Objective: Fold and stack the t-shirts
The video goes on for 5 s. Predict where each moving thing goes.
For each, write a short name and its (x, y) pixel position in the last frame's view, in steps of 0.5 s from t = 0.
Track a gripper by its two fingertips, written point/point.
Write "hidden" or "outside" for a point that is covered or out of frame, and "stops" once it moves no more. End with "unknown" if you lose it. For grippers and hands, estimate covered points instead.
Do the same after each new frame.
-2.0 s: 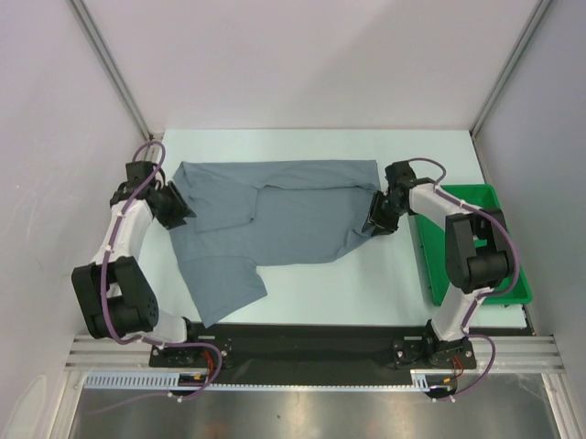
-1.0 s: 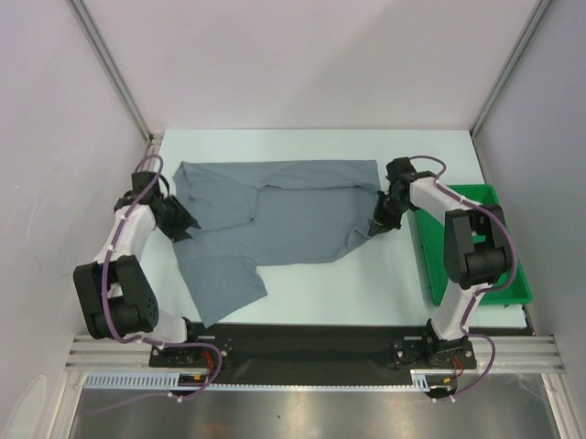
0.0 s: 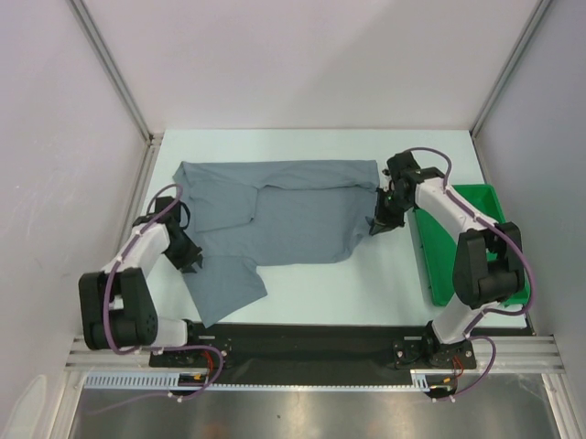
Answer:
gray-blue t-shirt: (265, 224) (267, 219) (270, 212) (269, 213) (269, 213) (269, 213) (271, 213) (272, 214) (273, 215) (273, 219) (273, 221)
robot's left gripper: (195, 270)/(199, 267) (202, 262)/(204, 260) (198, 233)/(207, 226) (184, 270)/(189, 265) (180, 276)/(186, 269) (177, 281)/(184, 273) (183, 277)/(184, 276) (178, 265)/(178, 265) (186, 265)/(186, 265) (183, 281)/(183, 281) (183, 287)/(183, 287)
robot's right gripper: (372, 232)/(372, 232) (377, 231)/(377, 231) (375, 232)/(375, 232) (373, 232)/(373, 232) (373, 233)/(373, 233) (374, 232)/(374, 232) (374, 233)/(374, 233) (380, 238)/(380, 238) (399, 247)/(399, 247) (399, 251)/(399, 251) (398, 253)/(398, 253)

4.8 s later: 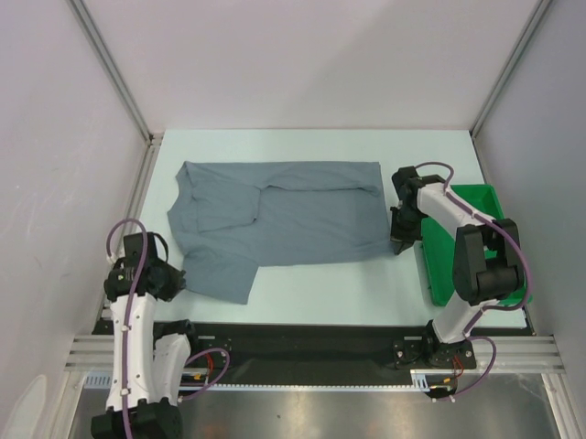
gray-blue t-shirt: (273, 221) (273, 222) (273, 221) (276, 213) (277, 207) (278, 201) (279, 196) stops
robot's left gripper: (182, 285)/(182, 285) (187, 292)/(187, 292) (190, 296)/(190, 296) (183, 249)/(183, 249) (176, 192)/(176, 192) (188, 159)/(188, 159) (190, 156)/(190, 156) (192, 156)/(192, 156) (192, 151)/(192, 151) (194, 153)/(194, 153) (197, 155)/(197, 155)
robot's right gripper: (398, 252)/(398, 252) (397, 253)/(397, 253) (396, 255)/(396, 255) (395, 238)/(395, 238) (392, 212)/(392, 212) (387, 198)/(387, 198) stops

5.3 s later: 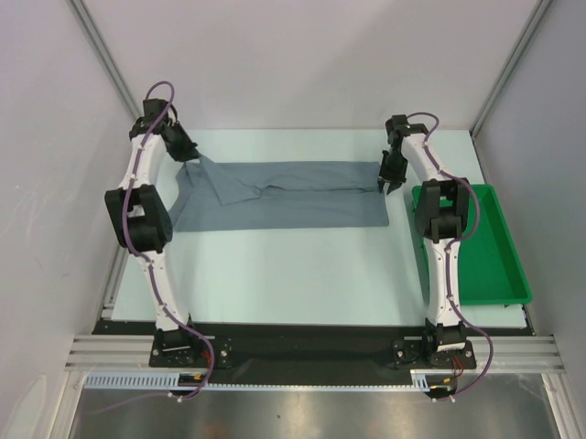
robot's left gripper: (198, 156)/(200, 155) (196, 167)/(204, 162) (220, 202)/(228, 195) (222, 201)/(229, 195) (221, 202)/(228, 196) (223, 203)/(229, 199) (235, 185)/(235, 185) (250, 179)/(250, 179) (255, 169)/(255, 169) (236, 169)/(245, 163) (183, 187)/(195, 179)
robot's right gripper: (383, 191)/(388, 193) (385, 182)/(391, 184) (380, 195)/(387, 197) (381, 192)/(389, 194) (382, 194)/(389, 196) (381, 195)/(388, 196) (381, 195)/(389, 196) (382, 198)/(389, 200) (380, 200)/(387, 201) (377, 201)/(384, 203) (374, 203)/(381, 205)

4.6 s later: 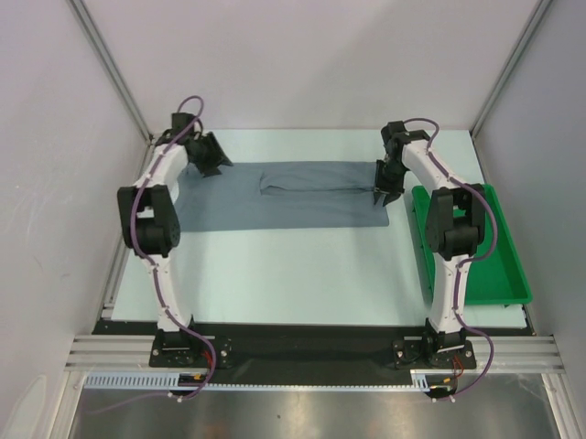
robot's left gripper: (220, 172)/(231, 165) (186, 191)/(198, 183) (198, 160)/(205, 155) (211, 158)/(217, 154) (189, 177)/(200, 171) (187, 197)/(197, 191) (193, 199)/(198, 196) (195, 196)/(195, 196) (194, 201)/(194, 201) (194, 207)/(197, 205) (190, 206)/(195, 203)
robot's right gripper: (376, 203)/(383, 204) (374, 204)/(381, 206) (373, 206)/(380, 208) (373, 208)/(381, 209) (371, 209)/(379, 210) (371, 209)/(379, 210) (371, 210)/(379, 212) (368, 212)/(376, 213) stops

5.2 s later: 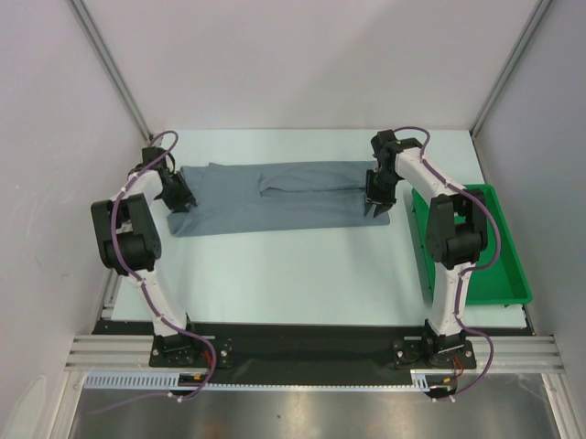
robot's left gripper: (188, 209)/(195, 205) (181, 210)/(192, 204) (182, 215)/(192, 209) (189, 212)/(189, 212) (186, 213)/(186, 213) (187, 221)/(187, 221) (184, 215)/(187, 213) (196, 223)/(196, 223) (213, 220)/(213, 220) (218, 217)/(218, 217) (217, 212)/(217, 212)
robot's right gripper: (366, 214)/(374, 216) (366, 214)/(373, 215) (366, 213)/(374, 215) (366, 213)/(374, 215) (366, 213)/(373, 215) (365, 214)/(373, 215) (364, 214)/(371, 215) (361, 212)/(369, 213) (350, 177)/(368, 178) (355, 182)/(366, 183) (356, 185)/(369, 186)

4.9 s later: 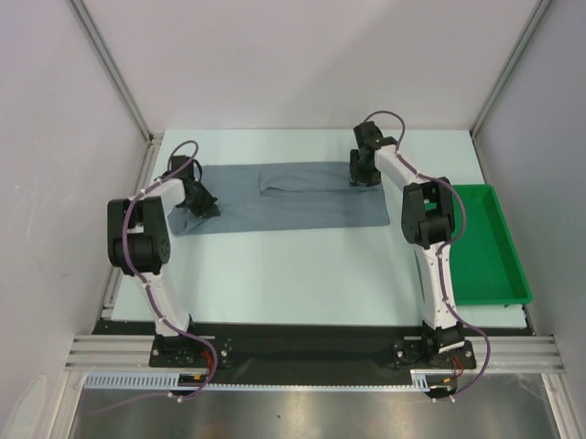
gray-blue t-shirt: (278, 197) (278, 196) (278, 200) (274, 210) stops
robot's left gripper: (218, 214)/(218, 214) (216, 207)/(216, 207) (215, 190)/(217, 189) (208, 188)/(213, 185) (213, 161)/(217, 158) (235, 176)/(238, 174) (240, 176)/(242, 173) (251, 166)/(254, 164) (251, 164)/(255, 161) (241, 137)/(248, 133) (249, 174)/(253, 171)
robot's right gripper: (356, 185)/(368, 186) (359, 190)/(372, 190) (347, 220)/(361, 219) (321, 250)/(335, 246) (337, 217)/(354, 214) (345, 230)/(353, 228) (351, 240)/(358, 239) (347, 259)/(354, 257) (337, 276)/(344, 273) (325, 244)/(336, 241) (323, 245)/(334, 241)

